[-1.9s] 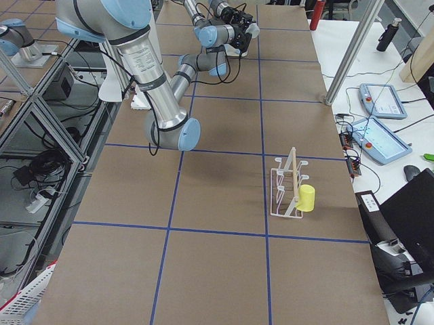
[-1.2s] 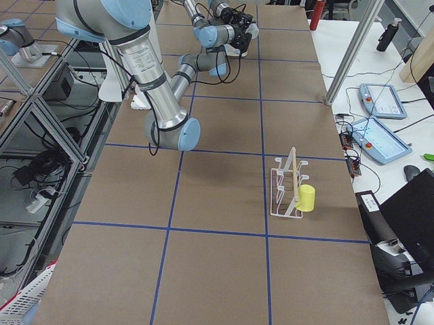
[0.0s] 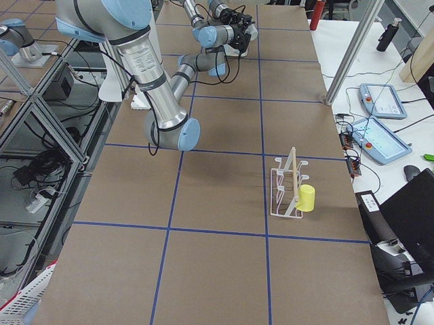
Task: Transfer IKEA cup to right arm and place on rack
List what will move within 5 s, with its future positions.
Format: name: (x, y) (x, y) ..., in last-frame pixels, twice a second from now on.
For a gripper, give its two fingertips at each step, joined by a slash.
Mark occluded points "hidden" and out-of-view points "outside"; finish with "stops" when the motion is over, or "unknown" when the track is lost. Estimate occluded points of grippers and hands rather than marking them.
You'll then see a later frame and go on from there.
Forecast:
grey cup: (250, 32) (250, 33) (253, 34) (257, 36) (265, 46) (284, 69) (307, 94) (329, 119) (333, 136) (333, 150) (325, 160)
robot's left gripper: (243, 35)/(243, 34) (242, 35)/(243, 34) (241, 37)/(244, 32) (237, 40)/(246, 24) (237, 40)/(246, 25) (239, 43)/(246, 27) (242, 43)/(246, 30) (242, 39)/(244, 32) (242, 36)/(245, 32) (241, 27)/(242, 28) (241, 23)/(242, 26)
robot's right gripper: (254, 23)/(247, 40) (253, 22)/(247, 40) (253, 25)/(249, 38) (258, 25)/(254, 39) (266, 35)/(263, 50) (283, 58)/(282, 73) (305, 79)/(304, 93) (331, 112)/(330, 124) (343, 131)/(344, 143) (338, 144)/(339, 155) (327, 155)/(329, 166)

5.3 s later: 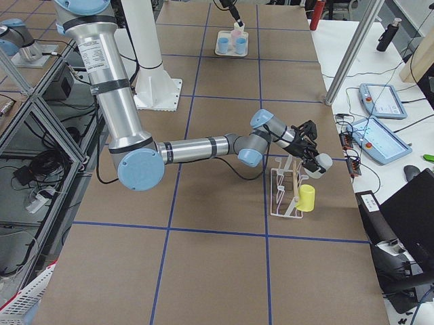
grey cup: (319, 166) (317, 168) (315, 171) (313, 173) (312, 174) (310, 177) (309, 179) stops
robot's left gripper: (241, 23)/(242, 26) (241, 24)/(242, 26) (241, 24)/(242, 27) (241, 24)/(242, 27) (241, 24)/(242, 27) (241, 24)/(242, 27) (241, 24)/(242, 27) (240, 24)/(242, 27) (241, 23)/(242, 26) (245, 11)/(246, 17) outside/(238, 7)
robot's right gripper: (322, 160)/(324, 172) (319, 162)/(321, 173) (318, 165)/(320, 176) (316, 168)/(318, 180) (314, 170)/(316, 181) (314, 168)/(316, 180) (313, 164)/(316, 179) (319, 157)/(322, 172) (342, 128)/(344, 146) (336, 88)/(335, 108) (308, 61)/(305, 81)

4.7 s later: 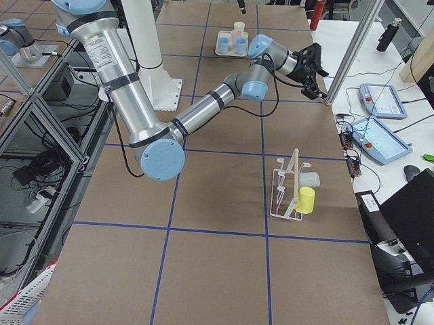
cream white cup: (239, 29) hidden hidden hidden hidden hidden hidden hidden hidden hidden (260, 4)
robot's left gripper: (242, 5)/(243, 11) outside/(238, 3) outside/(242, 6) (246, 8)/(245, 13) (245, 11)/(245, 17) (243, 13)/(243, 18) (239, 18)/(239, 23) (237, 22)/(237, 26) (237, 25)/(237, 26) (242, 15)/(242, 15) (251, 3)/(251, 3)
robot's right gripper: (321, 72)/(319, 92) (297, 55)/(293, 75) (279, 43)/(274, 63) (270, 31)/(265, 51) (266, 22)/(260, 42) (265, 22)/(259, 41) stops

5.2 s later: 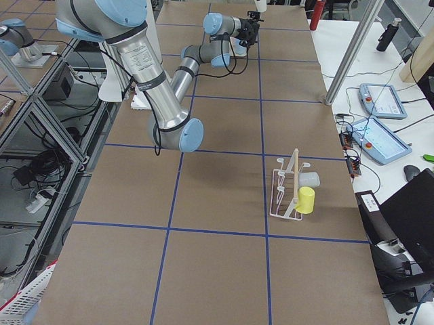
cream white cup: (260, 4) (269, 6) (273, 8) (265, 9) (257, 10) (255, 13) (253, 17) (252, 20) (251, 22) stops
robot's left gripper: (257, 1)/(257, 1) (267, 4)/(267, 4) (270, 11)/(270, 11) (261, 15)/(262, 15) (251, 13)/(251, 13) (249, 15)/(249, 14) (245, 20)/(245, 19) (245, 23)/(245, 22) (244, 26)/(244, 26) (243, 29)/(244, 29) (243, 30)/(243, 29)
robot's right gripper: (262, 22)/(256, 41) (263, 21)/(256, 40) (262, 19)/(256, 38) (260, 16)/(254, 35) (259, 13)/(252, 32) (256, 12)/(249, 30) (255, 12)/(248, 30) (256, 15)/(249, 33) stops

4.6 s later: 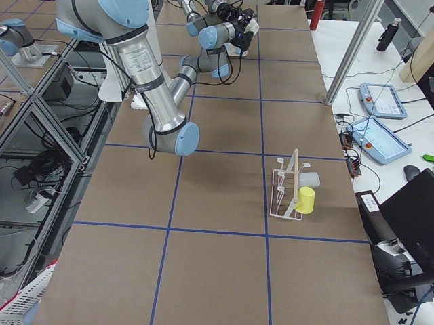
cream white cup: (251, 26) (251, 26) (252, 26) (261, 31) (273, 40) (295, 64) (313, 90) (314, 118) (314, 134) (314, 140) (315, 148)
robot's left gripper: (243, 30)/(243, 29) (243, 30)/(243, 29) (241, 31)/(243, 28) (237, 35)/(245, 19) (238, 38)/(244, 21) (242, 43)/(245, 31) (242, 39)/(245, 34) (242, 40)/(244, 35) (241, 39)/(243, 37) (244, 28)/(245, 31) (244, 26)/(245, 30)
robot's right gripper: (256, 16)/(249, 34) (256, 16)/(249, 33) (256, 17)/(251, 31) (262, 19)/(257, 33) (276, 31)/(273, 46) (296, 52)/(295, 66) (322, 81)/(320, 94) (324, 115)/(321, 126) (322, 130)/(319, 140) (322, 136)/(319, 146) (324, 146)/(321, 155)

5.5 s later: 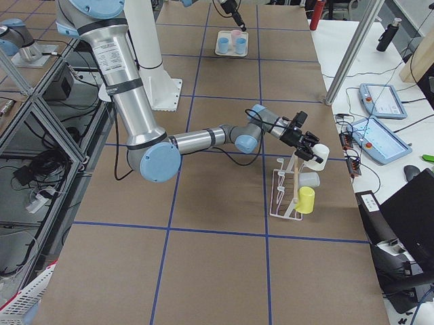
cream white cup: (317, 157) (318, 152) (317, 151) (315, 153) (313, 156) (310, 157) (309, 161) (307, 165) (306, 169) stops
robot's right gripper: (326, 152)/(323, 161) (328, 144)/(325, 154) (326, 146)/(323, 156) (323, 149)/(320, 158) (321, 151)/(318, 161) (318, 153)/(315, 162) (316, 153)/(313, 162) (315, 153)/(312, 163) (314, 148)/(310, 161) (318, 132)/(314, 146) (320, 94)/(317, 111)

